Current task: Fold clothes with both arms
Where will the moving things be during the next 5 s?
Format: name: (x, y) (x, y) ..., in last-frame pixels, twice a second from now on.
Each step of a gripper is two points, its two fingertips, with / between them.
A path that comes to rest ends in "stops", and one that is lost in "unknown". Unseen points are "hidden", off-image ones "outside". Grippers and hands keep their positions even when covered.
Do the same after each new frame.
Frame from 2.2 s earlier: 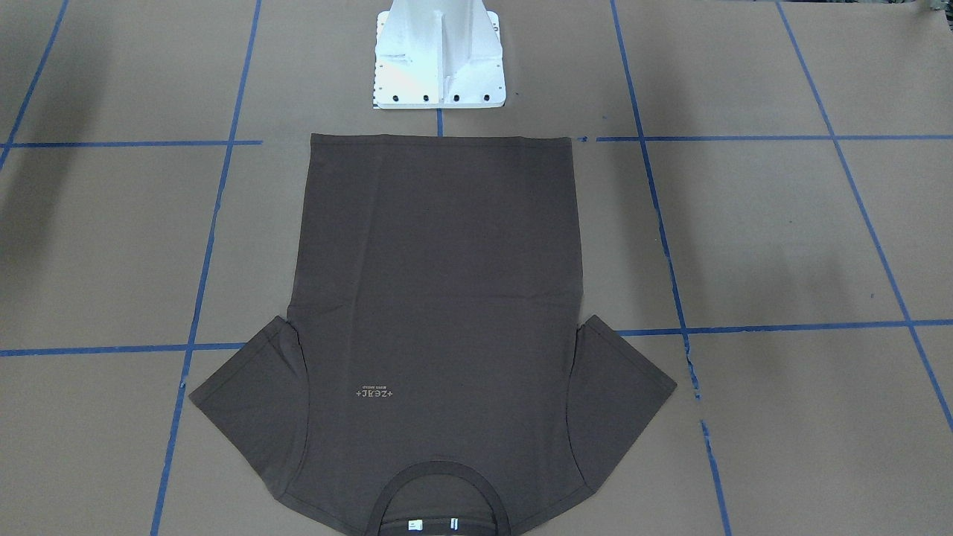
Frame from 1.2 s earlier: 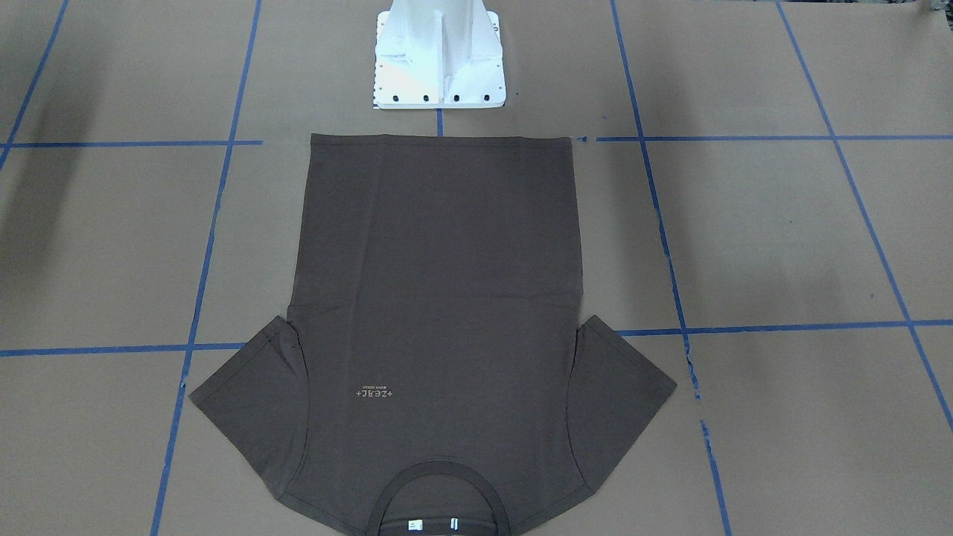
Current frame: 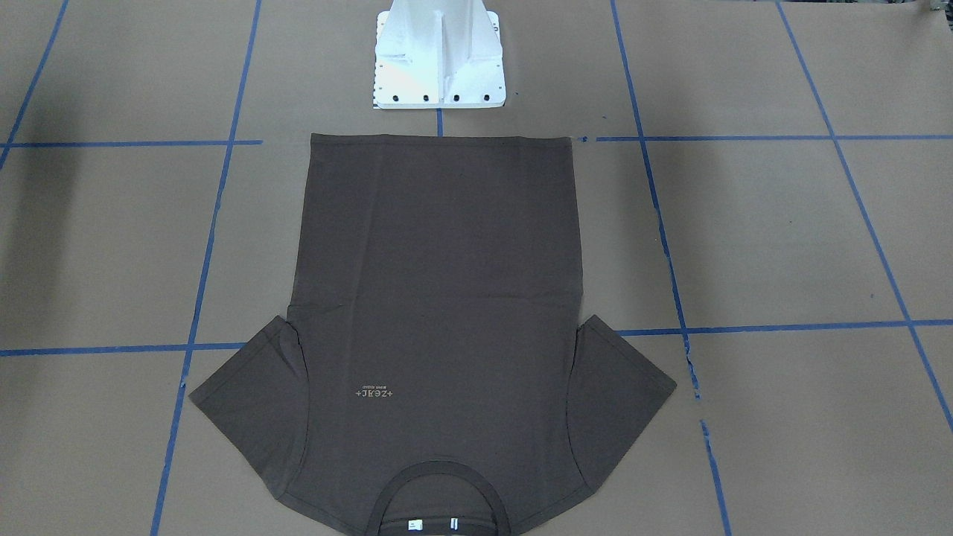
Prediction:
robot's right gripper: outside (61, 280)/outside (200, 371)/(145, 377) (212, 391)/(173, 394) (217, 392)/(180, 394) (217, 393)/(182, 395) (216, 394)/(185, 395) (206, 396)/(205, 396) (237, 400)/(236, 400) (313, 396)/(312, 396) (354, 387)/(338, 385)

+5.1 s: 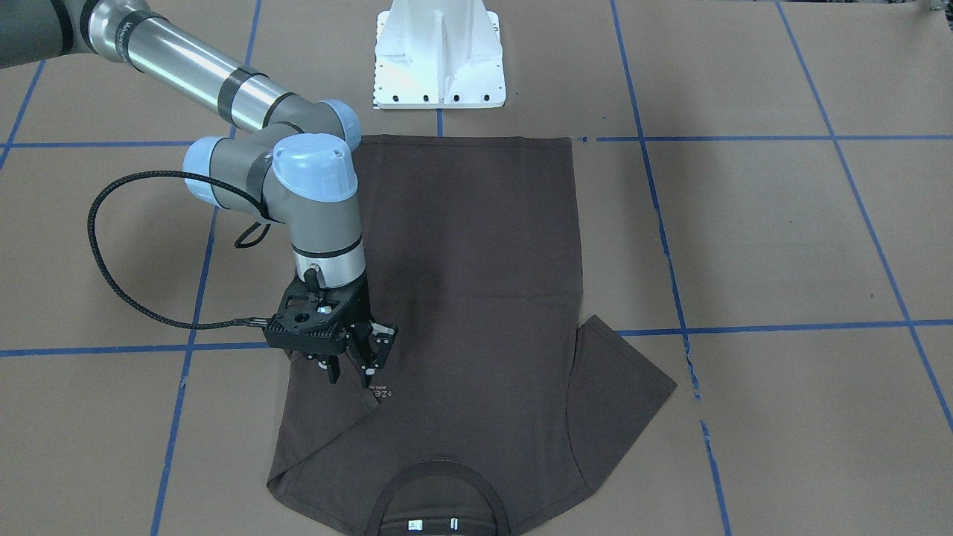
robot's left gripper: outside outside (888, 280)/(822, 256) (749, 338)/(720, 331) (712, 387)/(686, 385) (697, 401)/(674, 400) (685, 395)/(662, 394) (681, 392)/(660, 391) (683, 391)/(661, 390) (678, 389)/(658, 388) (669, 388)/(655, 387)
robot's right gripper: (361, 385)/(339, 382) (369, 360)/(305, 356) (229, 342)/(157, 352) (171, 329)/(97, 342) (166, 325)/(92, 339) (163, 323)/(90, 336) (160, 321)/(87, 334) (156, 316)/(84, 329) stops

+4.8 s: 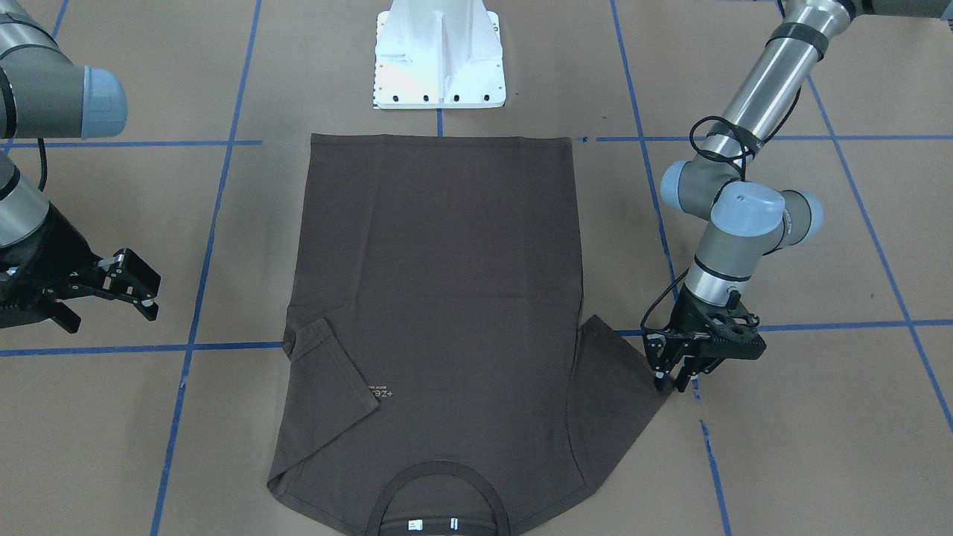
robot's left gripper: (676, 388)/(657, 387) (656, 387)/(654, 387) (603, 373)/(602, 373) (538, 356)/(536, 357) (555, 344)/(516, 341) (582, 276)/(526, 263) (578, 201)/(528, 190) (571, 162)/(530, 157) (580, 155)/(545, 153) (574, 147)/(541, 145) (571, 146)/(542, 145)
robot's right gripper: (154, 316)/(82, 327) (154, 315)/(82, 327) (154, 316)/(82, 327) (155, 316)/(82, 327) (177, 308)/(107, 318) (291, 238)/(232, 242) (356, 152)/(307, 154) (339, 122)/(297, 123) stops

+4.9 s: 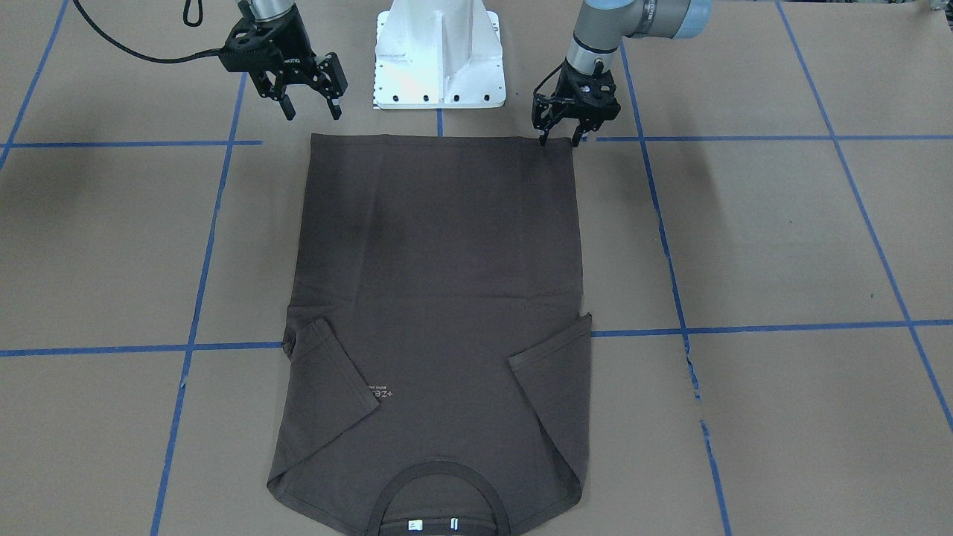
dark brown T-shirt: (436, 337) (436, 337) (436, 337) (436, 337) (436, 336) (436, 335) (436, 334) (436, 333) (436, 332) (437, 303) (439, 267)
robot's left gripper: (572, 146)/(542, 145) (566, 147)/(547, 146) (555, 144)/(554, 143) (554, 139)/(553, 139) (550, 134)/(549, 134) (548, 130)/(547, 130) (547, 129)/(546, 129) (546, 127)/(545, 127) stops
robot's right gripper: (337, 119)/(294, 120) (337, 119)/(294, 120) (332, 121)/(292, 120) (325, 121)/(299, 117) (316, 125)/(300, 121) (319, 137)/(302, 132) (319, 145)/(302, 140) (320, 146)/(303, 141) (319, 147)/(302, 142) (318, 145)/(316, 145) (318, 139)/(318, 139)

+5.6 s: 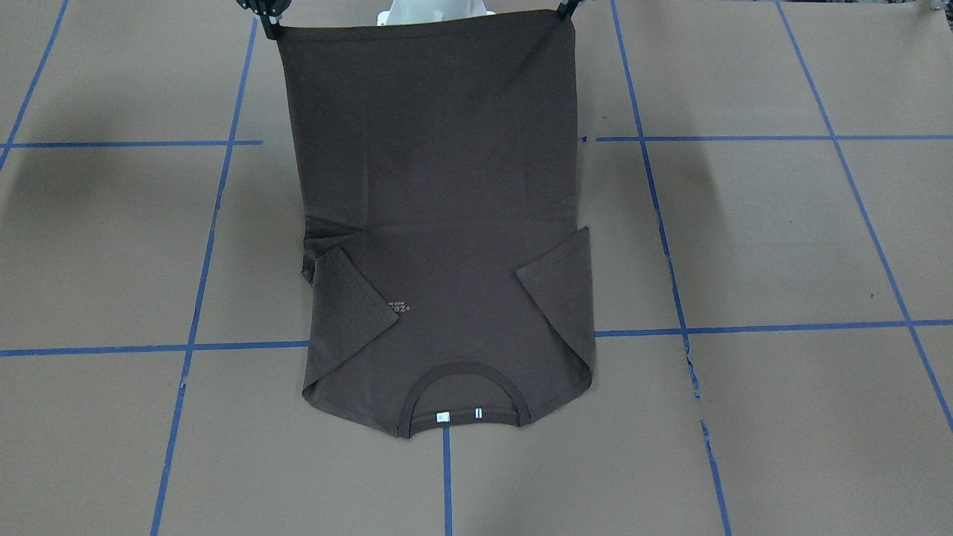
dark brown T-shirt: (441, 223) (442, 241) (443, 259) (444, 276) (447, 290) (449, 295) (450, 296) (451, 296) stops
robot's left gripper: (562, 20)/(561, 20) (571, 27)/(570, 27) (593, 102)/(591, 102) (609, 199)/(607, 199) (605, 292)/(603, 292) (603, 329)/(602, 329) (613, 325)/(595, 323) (658, 266)/(606, 255) (631, 224)/(588, 214) (588, 206)/(562, 201) (569, 202)/(568, 202)
robot's right gripper: (276, 39)/(276, 39) (260, 39)/(260, 39) (264, 114)/(264, 114) (255, 223)/(254, 223) (282, 310)/(282, 310) (287, 344)/(286, 344) (298, 346)/(281, 339) (320, 329)/(266, 316) stops

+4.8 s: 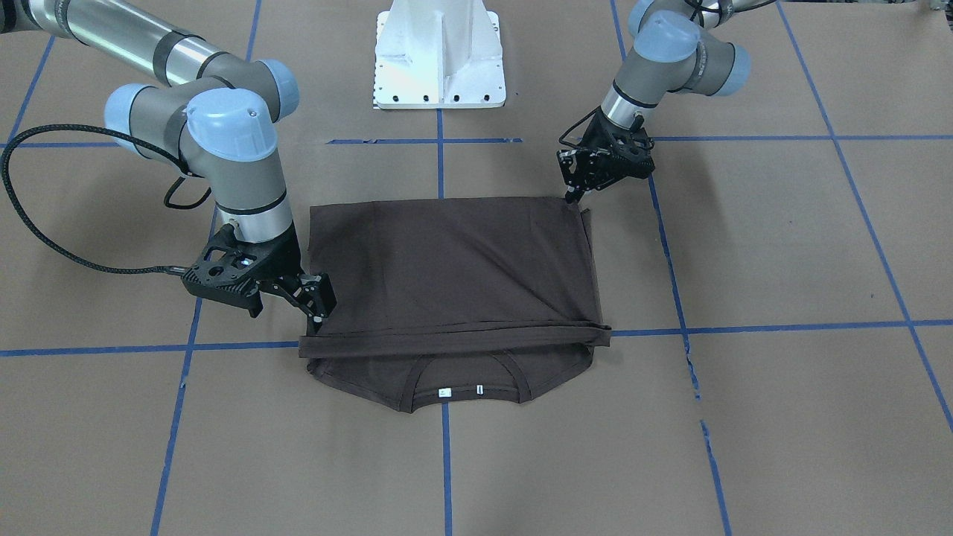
dark brown T-shirt: (451, 296) (467, 303) (484, 312) (505, 340) (527, 369) (541, 387) stops
robot's left gripper: (577, 204)/(562, 201) (573, 203)/(572, 203) (635, 265)/(634, 265) (679, 403)/(678, 403) (706, 470)/(697, 469) (729, 411)/(677, 398) (737, 393)/(678, 378) (739, 390)/(681, 376) (741, 388)/(683, 375) stops
robot's right gripper: (315, 329)/(261, 315) (312, 329)/(257, 314) (311, 328)/(257, 314) (313, 323)/(258, 309) (321, 302)/(265, 291) (376, 315)/(321, 306) (416, 358)/(370, 348) (425, 362)/(389, 355) (424, 357)/(389, 350) stops

